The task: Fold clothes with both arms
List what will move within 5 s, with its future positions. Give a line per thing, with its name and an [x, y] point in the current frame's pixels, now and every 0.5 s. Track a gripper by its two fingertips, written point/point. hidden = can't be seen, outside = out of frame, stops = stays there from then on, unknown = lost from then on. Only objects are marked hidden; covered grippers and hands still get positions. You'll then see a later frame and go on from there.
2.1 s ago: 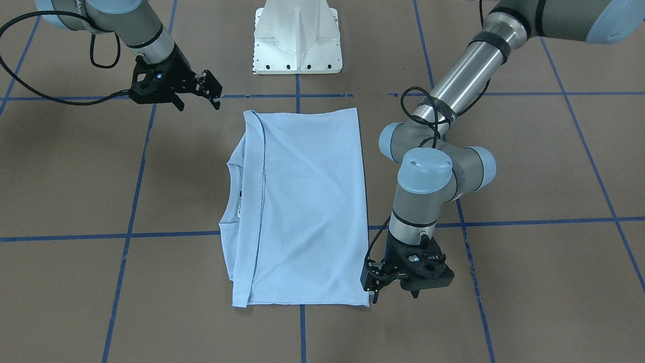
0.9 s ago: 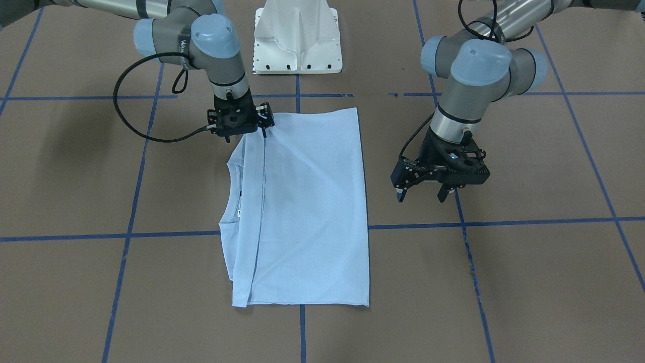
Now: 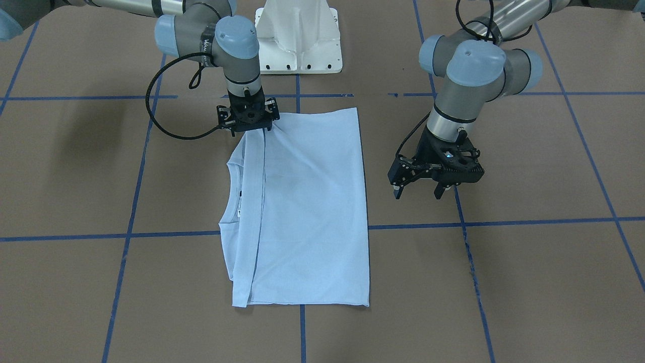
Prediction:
robot's left gripper: [434, 197]/[398, 197] [428, 194]/[392, 194] [421, 191]/[386, 191] [415, 188]/[380, 188] stops
robot's right gripper: [267, 129]/[235, 135] [261, 128]/[229, 133] [253, 128]/[220, 132] [246, 128]/[213, 131] [251, 127]/[218, 131] [259, 132]/[227, 137] [260, 134]/[228, 140] [254, 139]/[221, 144] [237, 145]/[203, 149] [232, 134]/[196, 138] [268, 151]/[234, 159]

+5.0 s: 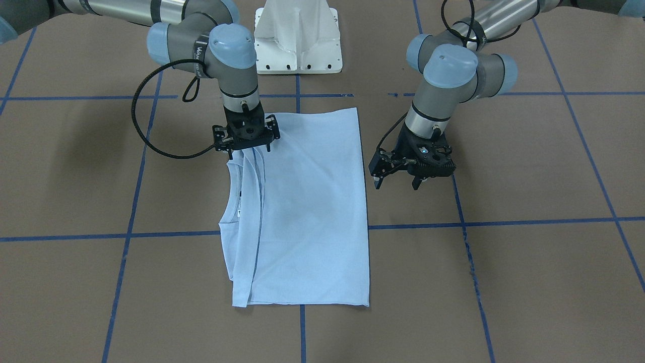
light blue T-shirt: [300, 210] [300, 210] [300, 210] [300, 210] [300, 210] [298, 209] [288, 205] [279, 202] stops
robot's right gripper: [266, 150]/[232, 157] [276, 161]/[247, 168] [269, 166]/[253, 170] [266, 166]/[253, 169] [261, 166]/[259, 167] [252, 168]/[251, 168] [217, 165]/[216, 165] [216, 168]/[196, 171] [241, 193]/[204, 200] [244, 219]/[206, 226] [237, 231]/[200, 239]

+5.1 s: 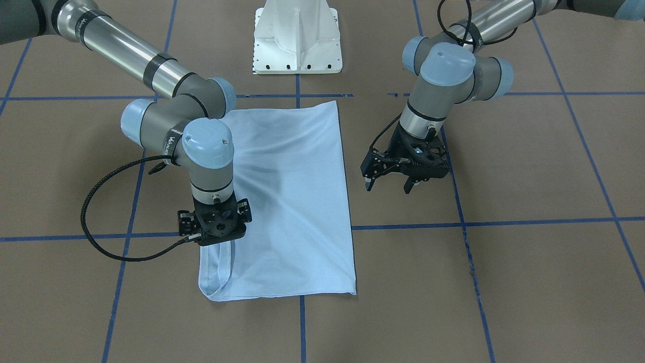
robot's left gripper: [404, 192]/[369, 189] [403, 191]/[368, 189] [403, 191]/[368, 189] [397, 182]/[362, 179] [368, 134]/[340, 139] [345, 103]/[323, 114] [341, 102]/[322, 113] [340, 107]/[325, 117] [335, 109]/[325, 114] [330, 110]/[328, 111] [330, 108]/[329, 109]
robot's right gripper: [236, 231]/[198, 239] [225, 235]/[186, 243] [198, 242]/[158, 251] [202, 228]/[162, 239] [207, 176]/[169, 184] [217, 146]/[181, 152] [218, 145]/[181, 151] [218, 144]/[182, 150] [218, 145]/[182, 150] [218, 144]/[181, 150] [236, 135]/[201, 136]

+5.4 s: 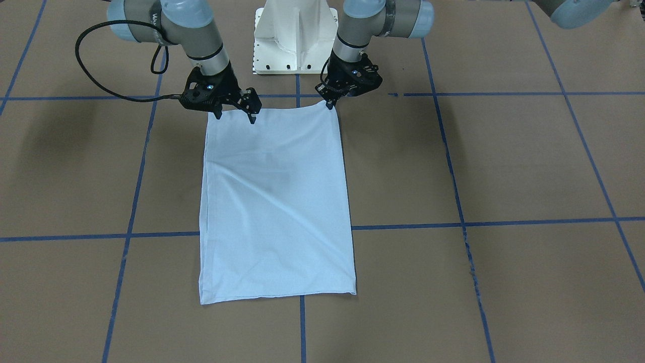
light blue T-shirt: [276, 204] [276, 204] [276, 204] [276, 203] [276, 203] [276, 202] [275, 201] [274, 200] [277, 197] [284, 182] [298, 145]
robot's left gripper: [329, 108]/[329, 108] [328, 107]/[328, 107] [328, 106]/[328, 106] [327, 106]/[327, 106] [327, 106]/[326, 106] [326, 105]/[326, 105] [326, 105]/[326, 105] [326, 106]/[326, 106] [327, 104]/[327, 104] [330, 81]/[330, 81] [332, 43]/[331, 43]
robot's right gripper: [252, 123]/[221, 119] [246, 121]/[217, 112] [247, 116]/[219, 106] [253, 118]/[225, 107] [252, 118]/[224, 108] [249, 119]/[227, 110] [246, 118]/[232, 113] [242, 118]/[241, 117] [247, 117]/[245, 117] [256, 103]/[254, 102] [265, 68]/[263, 68]

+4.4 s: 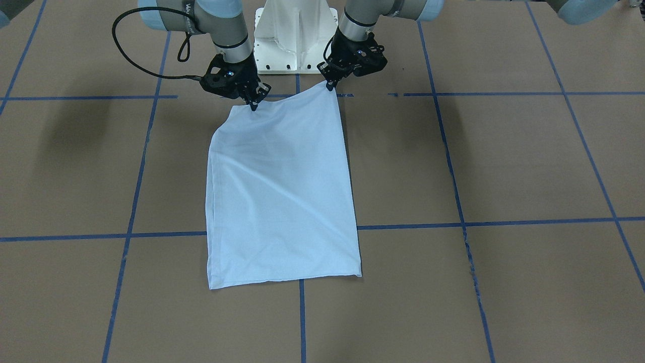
light blue T-shirt: [281, 191] [296, 150] [300, 154] [301, 166] [301, 175] [301, 184] [301, 190] stops
robot's left gripper: [329, 90]/[329, 90] [332, 48]/[331, 48] [333, 49]/[333, 49] [340, 92]/[339, 92] [349, 130]/[349, 130] [364, 187]/[363, 187] [392, 211]/[372, 223] [423, 201]/[393, 215] [430, 199]/[401, 211] stops
robot's right gripper: [254, 109]/[252, 109] [264, 72]/[262, 72] [264, 81]/[262, 81] [266, 121]/[264, 120] [273, 159]/[271, 159] [282, 203]/[279, 202] [287, 239]/[262, 228] [295, 216]/[260, 202] [294, 191]/[260, 179] [284, 199]/[249, 190] [262, 216]/[225, 210]

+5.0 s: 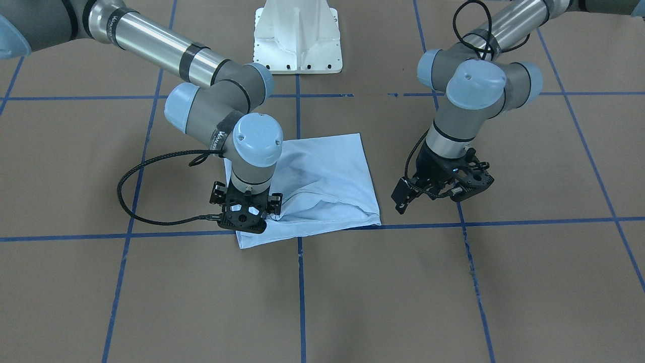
robot's left gripper: [429, 198]/[400, 211] [426, 198]/[397, 210] [435, 199]/[404, 209] [438, 197]/[406, 206] [438, 197]/[407, 206] [439, 197]/[407, 206] [439, 196]/[407, 205] [445, 198]/[413, 207] [529, 207]/[492, 210] outside/[639, 192] outside
robot's right gripper: [264, 215]/[227, 209] [246, 231]/[207, 226] [238, 237]/[196, 236] [250, 199]/[211, 196] [259, 189]/[221, 187] [258, 205]/[222, 204] [246, 220]/[208, 219] [232, 239]/[191, 239] [157, 254]/[107, 256] [6, 228]/outside outside

